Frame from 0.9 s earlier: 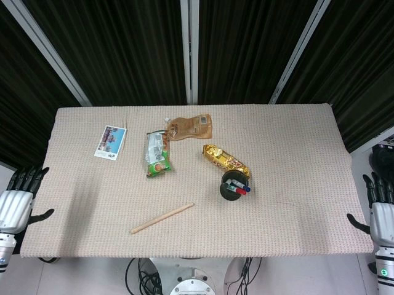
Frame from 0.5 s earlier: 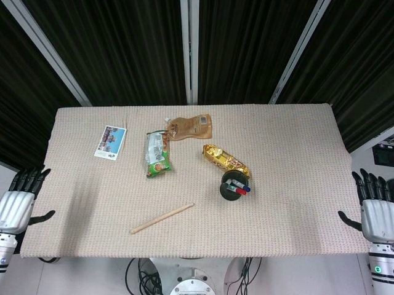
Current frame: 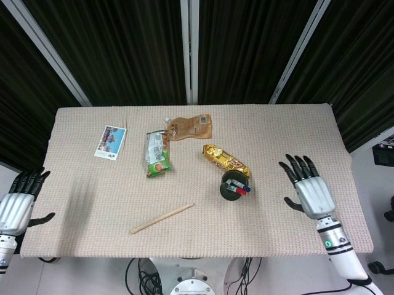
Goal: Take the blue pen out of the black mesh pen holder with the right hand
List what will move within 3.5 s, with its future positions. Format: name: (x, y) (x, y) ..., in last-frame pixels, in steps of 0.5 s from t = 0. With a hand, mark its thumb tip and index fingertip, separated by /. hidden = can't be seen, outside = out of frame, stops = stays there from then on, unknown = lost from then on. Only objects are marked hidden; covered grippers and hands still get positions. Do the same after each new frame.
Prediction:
blue-capped marker pen: (241, 185) (241, 185) (241, 185) (241, 185) (241, 185) (241, 184) (262, 165) (283, 172)
right robot hand: (285, 199)/(280, 163) (250, 197)/(246, 175) (246, 195)/(243, 178) (247, 194)/(244, 180) (247, 192)/(246, 184) (248, 190)/(247, 183) (271, 176)/(270, 170) (288, 179)/(287, 174)

